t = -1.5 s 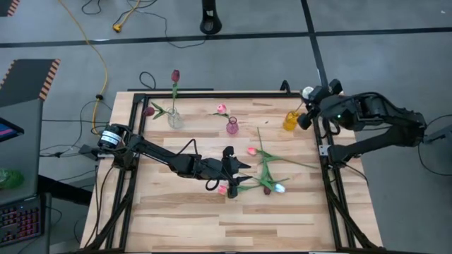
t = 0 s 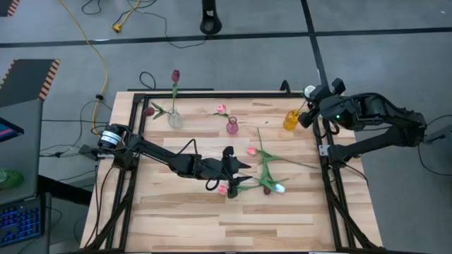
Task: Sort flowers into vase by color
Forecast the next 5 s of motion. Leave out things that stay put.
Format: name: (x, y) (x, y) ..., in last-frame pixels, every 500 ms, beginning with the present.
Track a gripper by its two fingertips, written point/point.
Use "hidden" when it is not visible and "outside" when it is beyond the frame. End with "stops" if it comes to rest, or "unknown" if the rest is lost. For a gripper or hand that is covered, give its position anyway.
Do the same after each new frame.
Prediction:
white tulip: (303, 102) (300, 105) (299, 108) (300, 108) (300, 108) (300, 108) (300, 109) (300, 111) stops
robot's right gripper: (303, 94)/(304, 93) (299, 99)/(300, 99) (298, 100)/(299, 99) (301, 102)/(302, 100) (302, 99)/(304, 98) (301, 100)/(307, 96) (301, 100)/(311, 93) (298, 107)/(304, 99) (290, 133)/(293, 124) (283, 151)/(284, 140) (271, 170)/(272, 157)

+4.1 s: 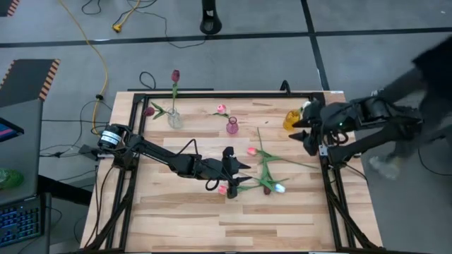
white tulip: (264, 182) (264, 182) (264, 182) (264, 182) (264, 182) (263, 181) (262, 180) (258, 181) (258, 174) (259, 158) (261, 159)
robot's left gripper: (251, 168)/(252, 177) (251, 172)/(251, 181) (250, 176)/(250, 185) (259, 179)/(259, 187) (258, 173)/(258, 181) (254, 174)/(254, 179) (254, 176)/(254, 178) (254, 180)/(255, 182) (255, 174)/(255, 174) (256, 159)/(256, 159) (255, 160)/(255, 160)
robot's right gripper: (289, 136)/(292, 126) (281, 156)/(282, 144) (268, 172)/(270, 160) (277, 172)/(280, 160) (276, 191)/(277, 180) (270, 194)/(270, 183) (267, 188)/(268, 178) (267, 187)/(268, 177) (265, 189)/(266, 179) (264, 186)/(265, 176) (263, 172)/(266, 162)

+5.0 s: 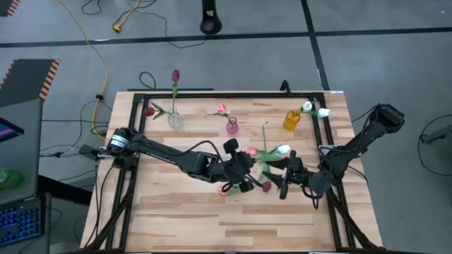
white tulip: (261, 159) (266, 163) (269, 166) (271, 166) (279, 159) (292, 142) (305, 125) (304, 122) (302, 116) (306, 112) (305, 112)
robot's left gripper: (255, 160)/(255, 160) (261, 166)/(261, 166) (262, 166)/(262, 166) (262, 168)/(263, 170) (255, 164)/(257, 171) (245, 167)/(246, 172) stops
robot's right gripper: (263, 172)/(266, 162) (262, 171)/(265, 160) (263, 170)/(264, 164) (263, 168)/(263, 166) (273, 160)/(273, 159) (288, 142)/(289, 141) (295, 123)/(296, 122) (299, 120)/(300, 119) (297, 111)/(298, 110) (303, 106)/(304, 105) (305, 106)/(306, 105)

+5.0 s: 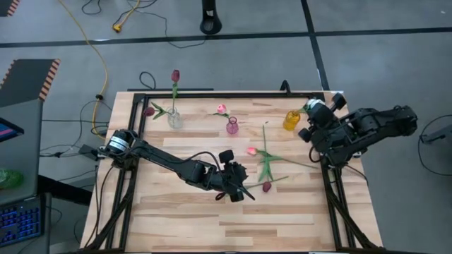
white tulip: (305, 112) (304, 111) (306, 108) (307, 107) (308, 104) (309, 103) (311, 103) (311, 102) (310, 103) (305, 105) hidden
robot's right gripper: (305, 106)/(306, 105) (304, 107)/(305, 106) (306, 103)/(307, 102) (306, 102)/(307, 101) (307, 99)/(309, 98) (307, 98)/(308, 97) (308, 98)/(309, 97) (309, 97)/(310, 96) (308, 98)/(310, 97) (304, 99)/(305, 98) (303, 99)/(304, 99)

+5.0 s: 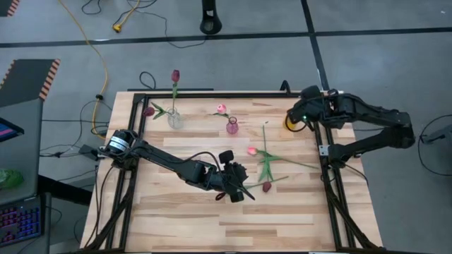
robot's left gripper: (246, 170)/(248, 175) (246, 170)/(248, 175) (246, 170)/(248, 176) (246, 171)/(248, 176) (246, 171)/(248, 176) (246, 171)/(248, 176) (246, 171)/(247, 176) (245, 177)/(246, 182) (241, 182)/(242, 187) (239, 184)/(240, 191) (239, 182)/(241, 192)
robot's right gripper: (303, 99)/(304, 99) (297, 97)/(299, 97) (297, 99)/(298, 98) (295, 98)/(297, 97) (296, 98)/(298, 97) (295, 101)/(303, 96) (304, 95)/(313, 88) (298, 110)/(306, 103) (292, 135)/(298, 127) (288, 158)/(292, 148) (284, 178)/(286, 167)

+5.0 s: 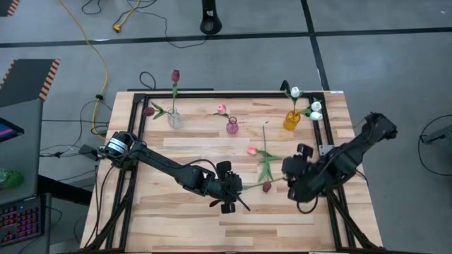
robot's left gripper: (239, 182)/(241, 192) (239, 182)/(241, 192) (237, 183)/(239, 192) (234, 185)/(235, 194) (233, 185)/(234, 187) (230, 185)/(230, 185) (228, 187)/(228, 188) stops
robot's right gripper: (284, 178)/(286, 167) (276, 192)/(278, 181) (264, 203)/(262, 192) (260, 196)/(258, 185) (257, 196)/(255, 186) (247, 193)/(247, 183) (244, 187)/(244, 178) (245, 188)/(245, 186) stops

